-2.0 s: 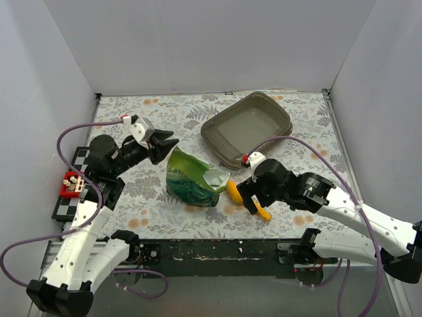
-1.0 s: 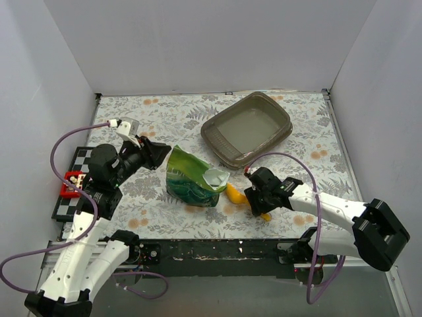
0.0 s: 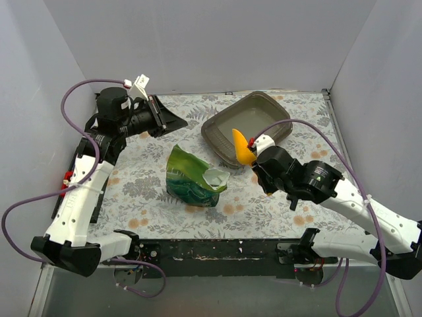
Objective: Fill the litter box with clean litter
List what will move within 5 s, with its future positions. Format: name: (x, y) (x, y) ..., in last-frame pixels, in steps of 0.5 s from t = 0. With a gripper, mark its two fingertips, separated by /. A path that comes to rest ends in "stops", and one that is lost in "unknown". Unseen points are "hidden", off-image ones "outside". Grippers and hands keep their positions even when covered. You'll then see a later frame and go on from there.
yellow plastic scoop: (248, 157) (236, 137) (231, 132) (229, 131) (223, 133) (220, 134) (219, 134) (218, 135) (217, 141) (213, 136) (212, 132)
robot's left gripper: (185, 123)/(187, 122) (190, 126)/(191, 124) (191, 128)/(192, 126) (192, 129)/(194, 125) (193, 129)/(195, 123) (194, 131)/(195, 129) (194, 131)/(194, 130) (189, 128)/(190, 128) (186, 135)/(187, 136) (183, 124)/(184, 124) (184, 125)/(185, 126)
robot's right gripper: (261, 181)/(265, 178) (263, 152)/(267, 148) (256, 134)/(259, 131) (260, 131)/(262, 128) (253, 134)/(255, 131) (248, 133)/(250, 130) (248, 136)/(257, 126) (249, 151)/(265, 137) (221, 122)/(235, 115) (261, 120)/(266, 119) (258, 126)/(260, 124)

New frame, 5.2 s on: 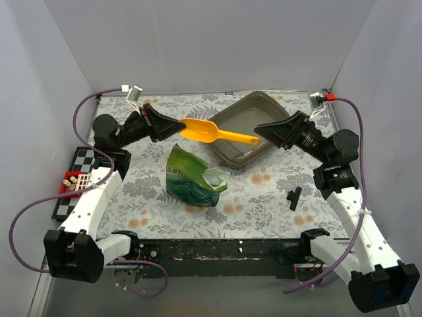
yellow plastic scoop: (212, 131) (212, 130) (212, 128) (212, 128) (217, 132) (233, 143) (244, 154) (244, 162) (244, 168) (240, 172) (228, 171)
robot's left gripper: (185, 123)/(185, 124) (185, 121)/(185, 121) (185, 121)/(185, 122) (185, 122)/(185, 123) (184, 123)/(187, 125) (179, 132)/(184, 140) (182, 127)/(187, 141) (189, 136)/(194, 150) (187, 152)/(194, 165) (188, 163)/(189, 164) (183, 170)/(183, 171)
robot's right gripper: (255, 127)/(257, 125) (238, 133)/(240, 131) (235, 132)/(237, 131) (235, 131)/(236, 130) (238, 130)/(240, 129) (262, 139)/(265, 136) (266, 159)/(269, 156) (266, 166)/(269, 163) (264, 171)/(267, 168) (259, 170)/(262, 168) (251, 165)/(254, 163)

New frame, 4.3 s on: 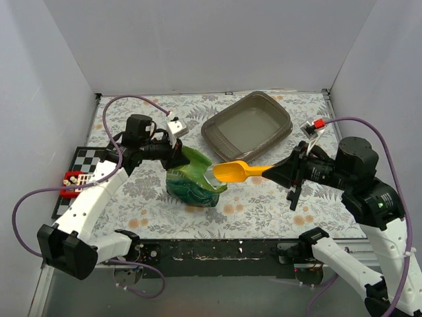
yellow plastic scoop: (244, 172) (232, 171) (221, 171) (212, 170) (208, 176) (202, 181) (195, 186) (200, 186) (209, 185) (218, 187) (225, 194)
green litter bag: (194, 180) (193, 184) (191, 187) (190, 187) (189, 187) (185, 187) (179, 190) (179, 190) (181, 191) (185, 191) (192, 193)
robot's left gripper: (190, 161)/(190, 162) (184, 168)/(184, 169) (181, 171)/(182, 172) (178, 169)/(179, 170) (176, 165)/(177, 166) (170, 163)/(171, 164) (172, 168)/(173, 169) (178, 174)/(179, 175) (180, 174)/(181, 175) (187, 172)/(188, 173) (204, 177)/(205, 178)
robot's right gripper: (262, 171)/(265, 169) (254, 166)/(258, 164) (235, 169)/(239, 168) (213, 163)/(218, 161) (213, 178)/(217, 177) (202, 187)/(204, 187) (196, 189)/(197, 190) (214, 186)/(214, 187) (225, 186)/(226, 187) (234, 184)/(234, 185) (241, 197)/(242, 199)

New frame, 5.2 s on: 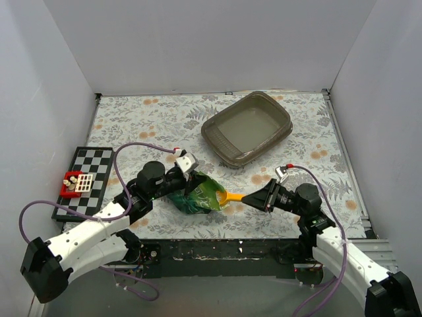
yellow plastic scoop: (226, 196) (228, 197) (234, 197) (239, 199) (241, 198) (242, 197) (242, 194) (240, 189) (240, 171) (242, 144) (248, 126)
robot's left gripper: (206, 178)/(207, 179) (206, 180)/(207, 181) (205, 181)/(205, 182) (203, 180)/(203, 181) (202, 179)/(203, 180) (200, 179)/(200, 180) (188, 177)/(188, 178) (179, 170)/(180, 170) (178, 166)/(179, 166) (177, 169)/(179, 169) (184, 171)/(185, 172)
robot's right gripper: (242, 198)/(243, 199) (246, 199)/(247, 201) (251, 199)/(252, 201) (257, 203)/(258, 205) (259, 202)/(260, 205) (262, 201)/(263, 203) (263, 201)/(263, 204) (264, 199)/(263, 201) (263, 184)/(262, 186) (265, 160)/(264, 162) (267, 140)/(266, 143)

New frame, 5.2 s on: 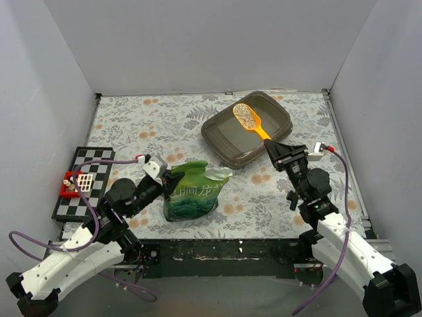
yellow plastic scoop: (252, 122) (253, 125) (263, 125) (268, 118) (258, 129) (242, 161) (230, 178) (218, 179) (211, 179) (208, 182) (207, 183)
green litter bag: (194, 190) (194, 190) (194, 186) (194, 179) (194, 181) (193, 181) (193, 180) (194, 183) (194, 182) (193, 185) (193, 186)
robot's left gripper: (184, 172)/(185, 173) (184, 171)/(185, 171) (189, 163)/(190, 165) (191, 154)/(192, 155) (187, 159)/(187, 160) (187, 159)/(187, 160) (188, 159)/(189, 160) (187, 163)/(187, 164) (187, 163)/(187, 163) (188, 166)/(189, 167) (189, 167)/(190, 168)
robot's right gripper: (267, 139)/(267, 142) (261, 131)/(264, 135) (266, 125)/(270, 127) (269, 116)/(275, 116) (258, 127)/(264, 125) (256, 164)/(260, 162) (245, 176)/(249, 175) (227, 177)/(231, 178) (215, 180)/(219, 182) (217, 185)/(218, 186) (214, 184)/(215, 185)

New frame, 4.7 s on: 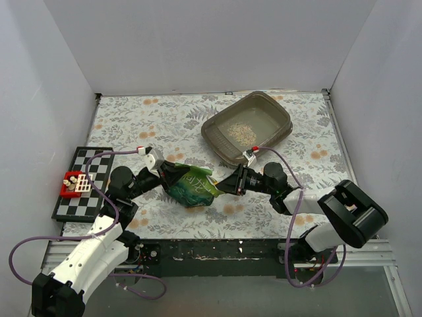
yellow plastic scoop: (207, 183) (208, 183) (208, 183) (215, 182) (225, 179) (230, 181) (233, 183) (237, 186) (239, 184) (246, 171) (257, 140)
robot's right gripper: (214, 186)/(216, 187) (214, 184)/(215, 185) (217, 186)/(218, 187) (225, 184)/(225, 186) (239, 181)/(239, 182) (250, 181)/(250, 182) (253, 187)/(253, 188) (255, 192)/(255, 193) (258, 190)/(259, 192) (265, 181)/(265, 183) (273, 149)/(274, 152)

